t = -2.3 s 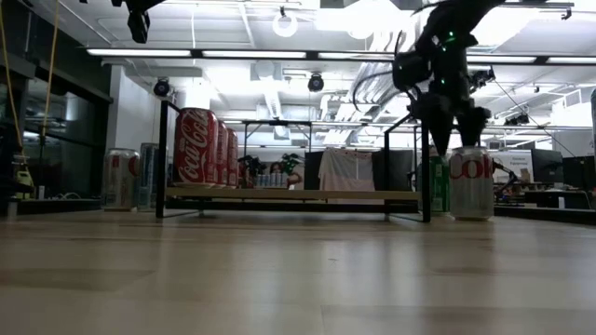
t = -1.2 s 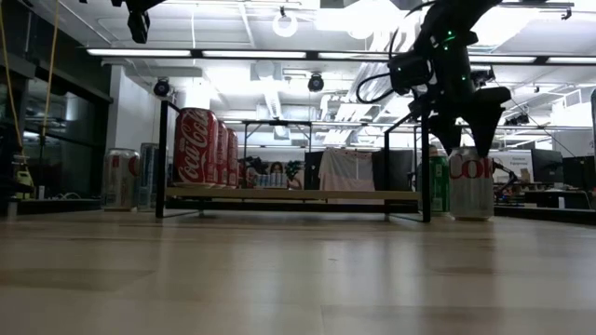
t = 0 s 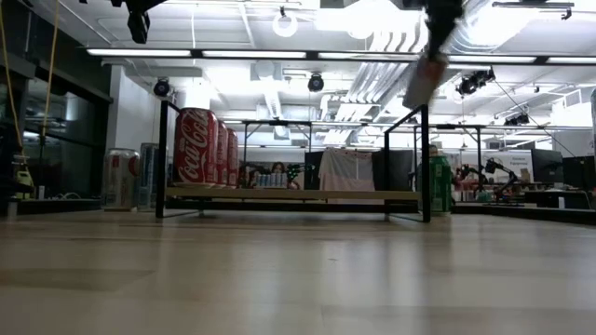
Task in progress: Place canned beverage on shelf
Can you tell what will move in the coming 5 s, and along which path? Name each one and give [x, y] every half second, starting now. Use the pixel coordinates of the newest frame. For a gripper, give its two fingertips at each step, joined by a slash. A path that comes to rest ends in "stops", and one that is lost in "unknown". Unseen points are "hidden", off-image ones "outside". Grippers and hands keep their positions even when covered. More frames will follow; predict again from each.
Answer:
silver Diet Coke can: [425, 81] [369, 93] [327, 117] [333, 131] [368, 141] [366, 150] [363, 152] stops
robot's right gripper: [426, 59]/[427, 57] [361, 42]/[367, 50] [329, 88]/[340, 98] [330, 104]/[346, 112] [361, 117]/[380, 122] [354, 129]/[375, 134] [346, 129]/[365, 134] [329, 111]/[350, 122] [350, 71]/[357, 86] [400, 99]/[398, 106] [391, 131]/[391, 131]

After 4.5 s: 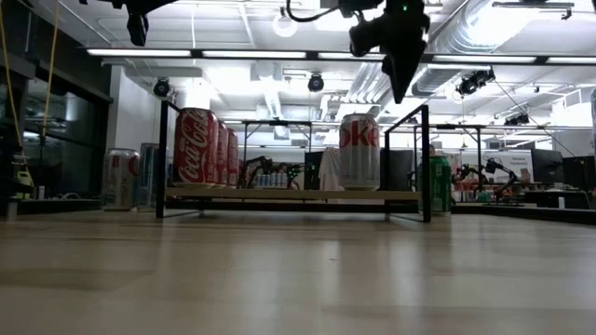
silver Diet Coke can: [359, 152] [359, 152] [336, 152] [313, 152] [288, 152] [262, 151] [251, 150] [242, 149] [237, 149] stops
robot's right gripper: [400, 99]/[398, 106] [391, 131]/[391, 131] [367, 139]/[367, 139] [334, 158]/[334, 158] [307, 150]/[307, 150] [281, 136]/[281, 136] [266, 153]/[266, 153] [261, 150]/[261, 150] [314, 116]/[314, 116] [343, 33]/[343, 33] outside

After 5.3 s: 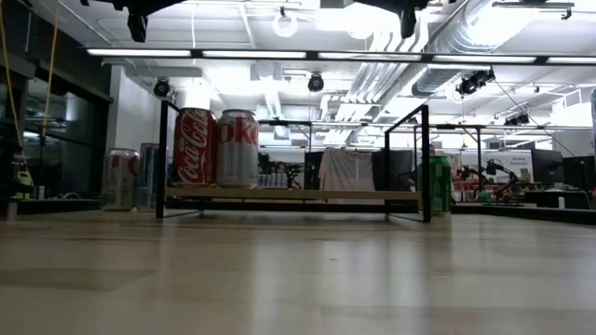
silver Diet Coke can: [121, 180] [121, 180] [121, 180] [121, 180] [121, 180] [119, 180] [114, 178] [111, 177] [111, 177] [111, 177] [113, 168]
robot's left gripper: outside [204, 28]/[211, 4] [132, 83]/[157, 85] [109, 105]/[126, 111] [113, 128]/[130, 142] [118, 143]/[134, 155] [109, 143]/[119, 153] [108, 130]/[120, 133] [112, 125]/[123, 127] [107, 144]/[117, 143] [91, 157]/[102, 157]
robot's right gripper: outside [351, 4]/[351, 4] [353, 14]/[353, 14] [354, 19]/[354, 20] [355, 24]/[355, 24] [352, 30]/[352, 30] [348, 32]/[348, 32] stops

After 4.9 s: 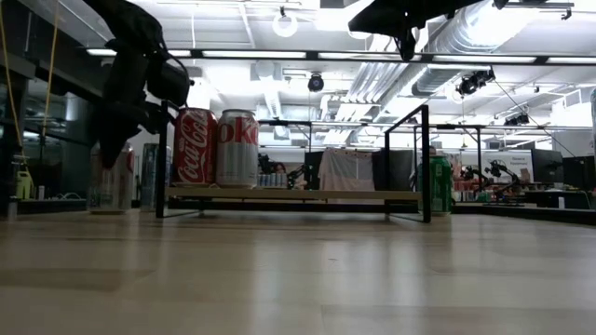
silver Diet Coke can: [111, 177] [123, 135] [135, 93] [186, 33] [249, 2] [281, 0] [299, 0] [317, 0] [351, 12] [393, 26] [358, 61]
robot's left gripper: [91, 155]/[101, 155] [99, 158]/[107, 158] [112, 100]/[122, 98] [159, 15]/outside outside outside outside outside outside outside outside
robot's right gripper: [347, 29]/[347, 29] [347, 29]/[347, 29] [340, 41]/[340, 41] outside outside outside outside/[271, 5] outside outside [394, 4]/[374, 53] [359, 25]/[355, 70]

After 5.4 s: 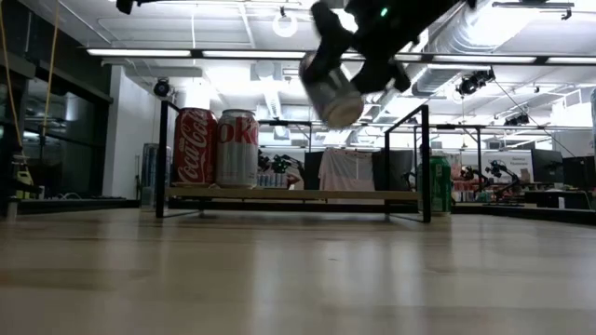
silver Diet Coke can: [331, 89] [311, 141] [310, 159] [300, 165] [294, 171] [305, 143] [328, 87] hidden hidden hidden hidden
robot's right gripper: [306, 86]/[332, 100] [289, 130]/[318, 139] [291, 149]/[318, 156] [280, 157]/[311, 160] [277, 171]/[309, 175] [298, 175]/[321, 175] [328, 73]/[345, 83] outside outside outside outside

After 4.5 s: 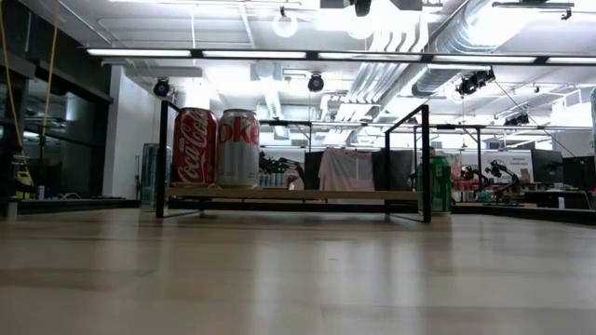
silver Diet Coke can: hidden hidden [273, 0] [271, 52] [264, 105] [264, 127] [263, 146] [261, 154] stops
robot's left gripper: outside outside outside [274, 38]/[284, 31] [270, 92]/[280, 91] [262, 119]/[270, 118] [264, 131]/[272, 131] [263, 136]/[272, 136] [262, 136]/[271, 136] [262, 135]/[273, 135] [282, 83]/[296, 78]
robot's right gripper: outside outside outside outside/[355, 4] outside/[358, 11] outside/[359, 15] stops

